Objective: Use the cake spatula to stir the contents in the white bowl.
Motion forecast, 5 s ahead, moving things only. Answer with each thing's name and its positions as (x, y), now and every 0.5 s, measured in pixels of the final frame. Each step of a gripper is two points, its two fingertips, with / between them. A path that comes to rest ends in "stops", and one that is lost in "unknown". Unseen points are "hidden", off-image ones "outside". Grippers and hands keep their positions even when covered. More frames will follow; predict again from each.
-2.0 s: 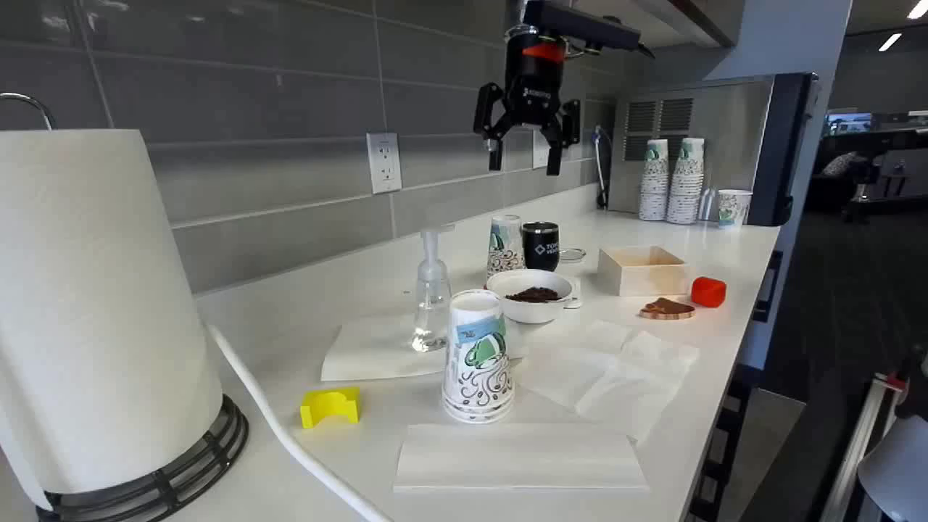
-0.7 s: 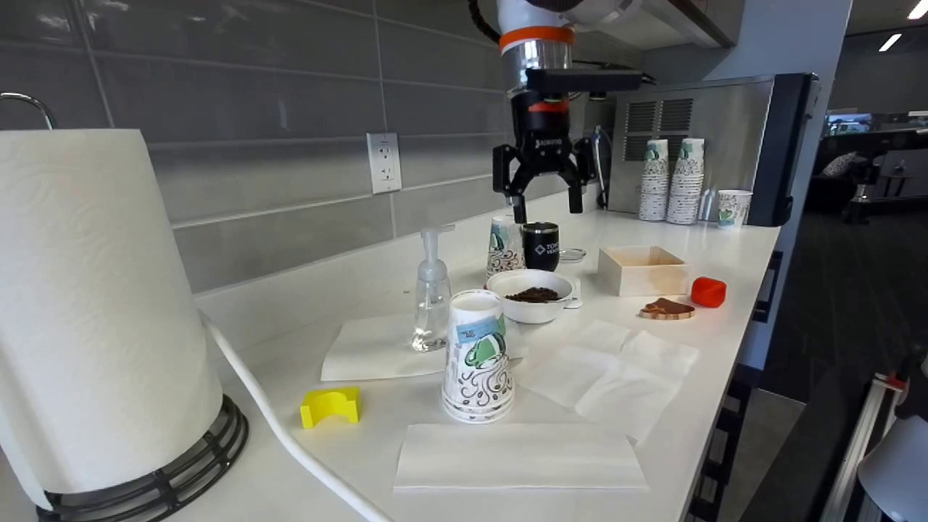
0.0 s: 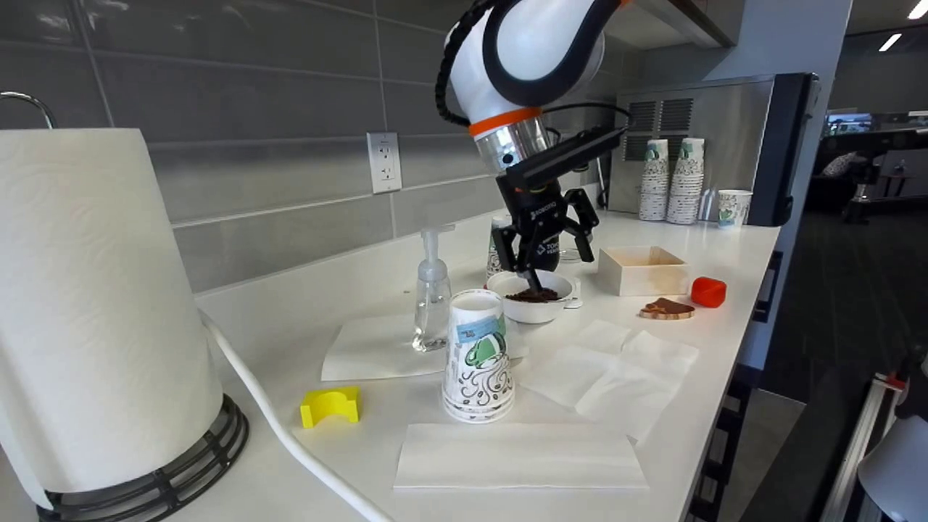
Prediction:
silver cake spatula: (555, 302) (555, 302) (554, 300) (553, 299) (549, 284) (546, 268) (542, 252) (548, 265) (548, 277) stops
gripper: (586, 260)/(540, 289) (592, 279)/(550, 313) (589, 293)/(557, 320) (575, 305)/(567, 312) (569, 306)/(567, 308) (566, 291)/(564, 292) (561, 257)/(559, 257) (576, 255)/(574, 255) (576, 271)/(574, 271) (566, 273)/(564, 273) (550, 272)/(548, 272)

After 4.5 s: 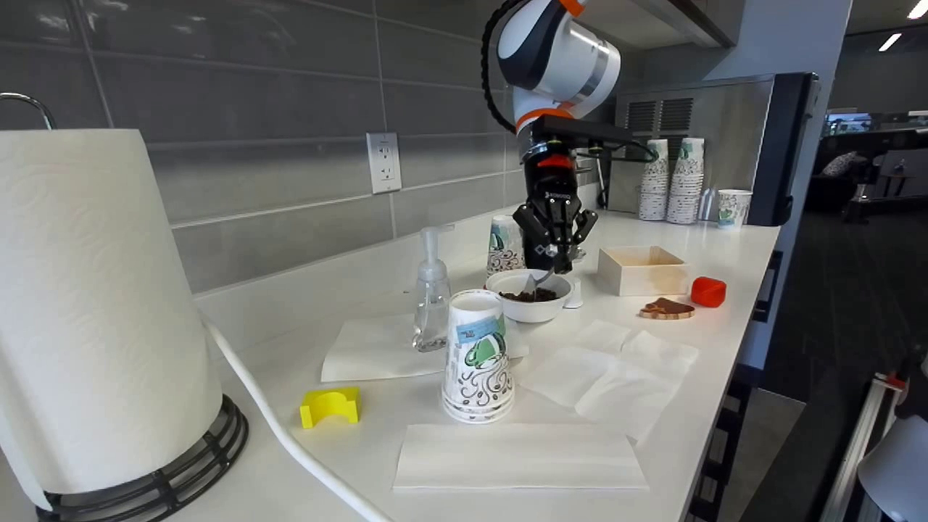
silver cake spatula: (545, 277) (547, 276) (550, 276) (550, 276) (535, 276) (517, 271) (521, 269) (540, 272) (547, 271) (536, 271) (523, 270)
gripper: (567, 272)/(565, 272) (551, 272)/(549, 272) (551, 273)/(549, 273) (569, 274)/(567, 274) (559, 272)/(557, 272) (539, 267)/(537, 266) (539, 267)/(537, 267) (567, 267)/(565, 267) (579, 261)/(577, 261) (568, 261)/(566, 261) (549, 261)/(547, 260)

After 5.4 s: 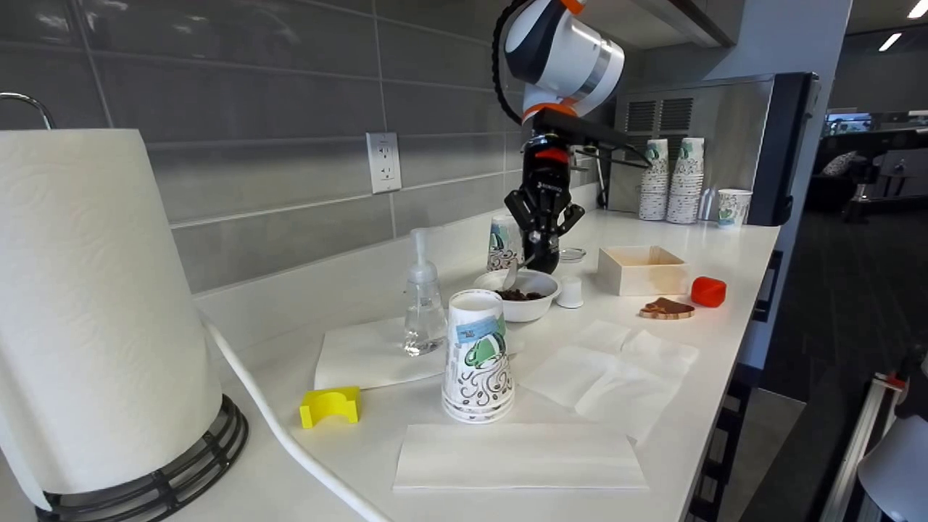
silver cake spatula: (521, 268) (542, 274) (545, 274) (541, 277) (526, 275) (525, 274) (536, 275) (545, 276) (536, 277) (526, 277) (515, 277)
gripper: (546, 260)/(545, 259) (567, 265)/(565, 265) (572, 264)/(570, 264) (569, 266)/(567, 265) (552, 263)/(550, 262) (547, 264)/(545, 264) (562, 265)/(560, 265) (576, 263)/(574, 263) (569, 265)/(567, 265) (559, 260)/(557, 259) (546, 263)/(544, 263)

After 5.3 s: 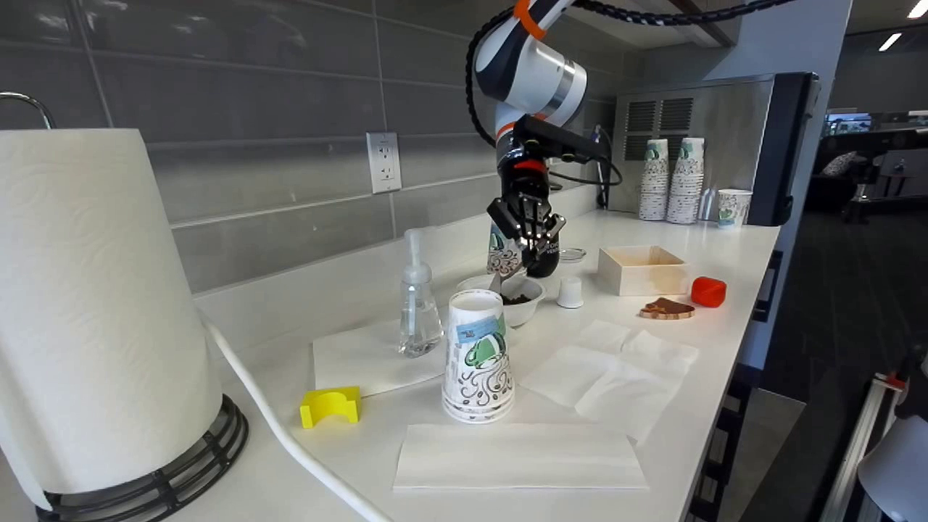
silver cake spatula: (509, 277) (517, 276) (529, 276) (520, 279) (508, 283) (498, 287) (493, 289) (492, 290) (492, 293) stops
gripper: (536, 266)/(534, 266) (540, 265)/(538, 265) (553, 266)/(551, 266) (559, 265)/(557, 265) (529, 273)/(527, 274) (504, 295)/(502, 296) (497, 299)/(495, 299) (493, 302)/(491, 302) (496, 310)/(494, 310) (511, 305)/(478, 311) (520, 290)/(464, 300)

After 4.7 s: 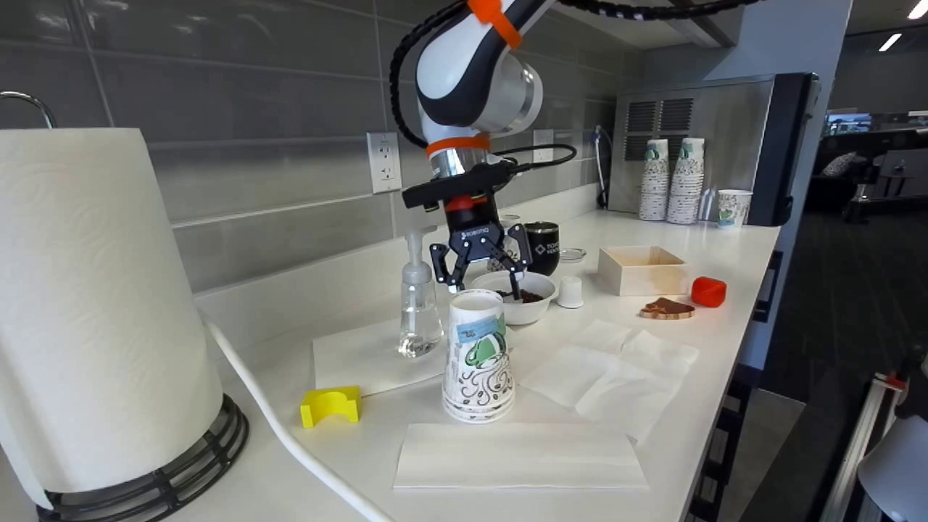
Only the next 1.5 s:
gripper: (517, 298)/(470, 307) (521, 283)/(465, 293) (534, 273)/(477, 279) (555, 270)/(497, 271)

